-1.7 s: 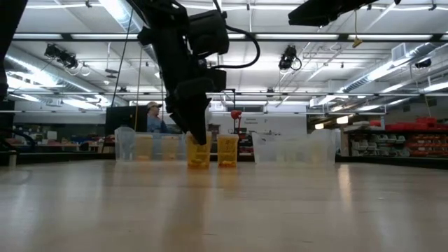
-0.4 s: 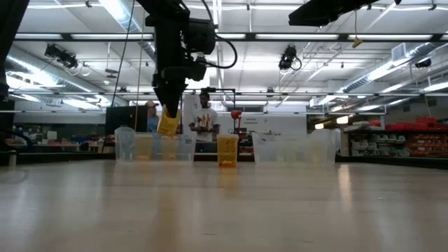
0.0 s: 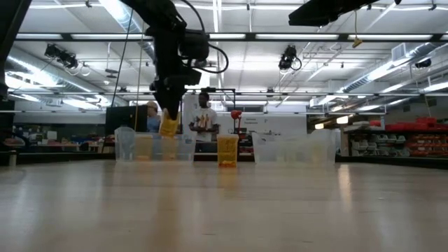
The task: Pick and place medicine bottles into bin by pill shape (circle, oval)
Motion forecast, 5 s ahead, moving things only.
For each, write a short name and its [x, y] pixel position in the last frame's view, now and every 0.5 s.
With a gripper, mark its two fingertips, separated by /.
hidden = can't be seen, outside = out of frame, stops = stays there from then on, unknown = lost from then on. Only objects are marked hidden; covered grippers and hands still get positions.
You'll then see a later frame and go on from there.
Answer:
amber medicine bottle: [169, 124] [173, 125] [177, 134] [178, 142] [178, 146] stops
robot's left gripper: [168, 118]/[173, 119] [171, 118]/[177, 119] [177, 127]/[183, 128] [177, 133]/[184, 134] [174, 139]/[182, 141] [174, 139]/[183, 141] [179, 119]/[187, 119] [205, 109]/[211, 106] [216, 115]/[225, 110] [232, 134]/[241, 132] [226, 146]/[232, 146]

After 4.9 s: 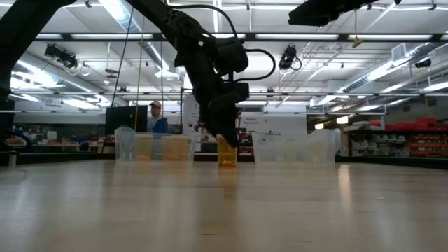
amber medicine bottle: [227, 150] [220, 141] [209, 129] [185, 114] [161, 123] [153, 124] [152, 130] [151, 136] [151, 139] [149, 141] [142, 144]
robot's left gripper: [226, 146]/[234, 146] [224, 147]/[229, 147] [212, 125]/[215, 125] [189, 108]/[192, 108] [164, 117]/[167, 118] [152, 120]/[159, 120] [151, 130]/[159, 130] [149, 131]/[157, 133] [151, 130]/[159, 132] [151, 132]/[161, 131] [139, 138]/[148, 138]

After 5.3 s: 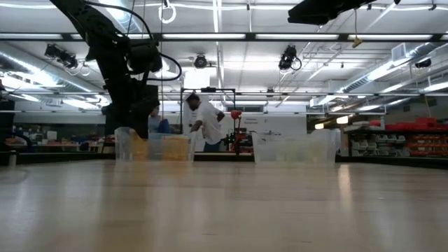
robot's left gripper: [136, 139]/[145, 140] [135, 138]/[146, 140] [142, 132]/[152, 133] [152, 117]/[163, 117] [154, 116]/[164, 116] [154, 117]/[161, 117] [155, 117]/[159, 117] [155, 95]/[157, 94] [162, 90]/[162, 87] [151, 78]/[150, 74] [133, 71]/[131, 66]

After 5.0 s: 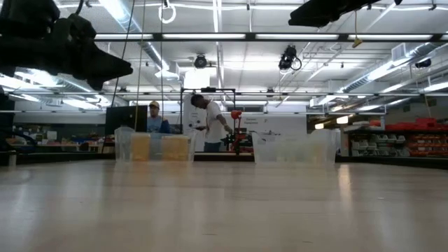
robot's left gripper: [133, 71]/[131, 66] [127, 75]/[125, 71] [126, 80]/[124, 76] stops
robot's right gripper: [290, 17]/[288, 24] outside/[293, 5] outside/[309, 4] [333, 1]/[316, 19] [336, 22]/[318, 38] [348, 22]/[328, 41] [359, 21]/[338, 41] stops

